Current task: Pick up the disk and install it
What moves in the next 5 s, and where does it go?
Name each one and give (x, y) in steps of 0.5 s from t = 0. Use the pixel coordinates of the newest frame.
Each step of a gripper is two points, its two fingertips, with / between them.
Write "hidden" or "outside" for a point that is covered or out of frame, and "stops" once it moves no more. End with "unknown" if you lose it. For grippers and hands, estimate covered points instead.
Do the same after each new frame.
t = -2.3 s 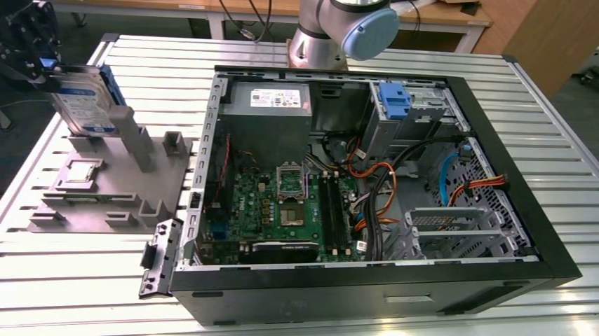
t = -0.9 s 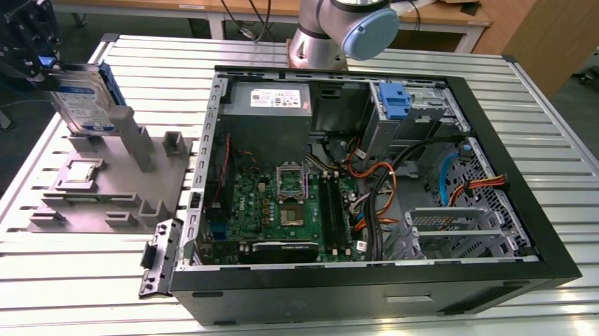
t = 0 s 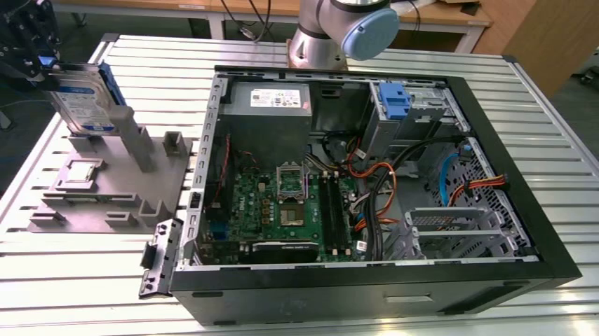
gripper: (59, 77)/(51, 89) (58, 75)/(50, 87) (57, 73)/(48, 85) (56, 72)/(48, 84) (56, 72)/(47, 83) (55, 71)/(47, 83) (55, 70)/(46, 82) stops

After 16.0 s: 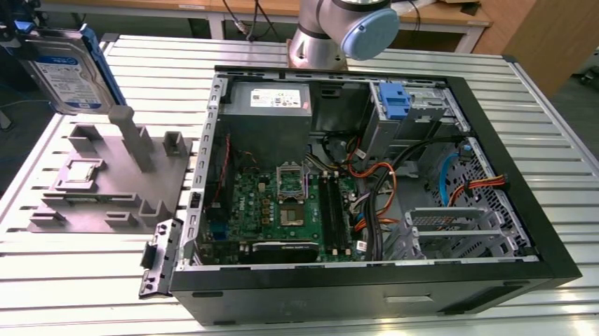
hard disk in blue caddy: (73, 73) (73, 72) (72, 72) (71, 70) (70, 67) (69, 65) (67, 63) (66, 62) (65, 60) stops
gripper: (40, 46)/(30, 58) (39, 46)/(30, 58) (39, 46)/(30, 58) (38, 44)/(29, 56) (36, 41)/(27, 53) (34, 38)/(25, 50) (33, 36)/(23, 48) (31, 34)/(22, 46) (30, 32)/(21, 44) stops

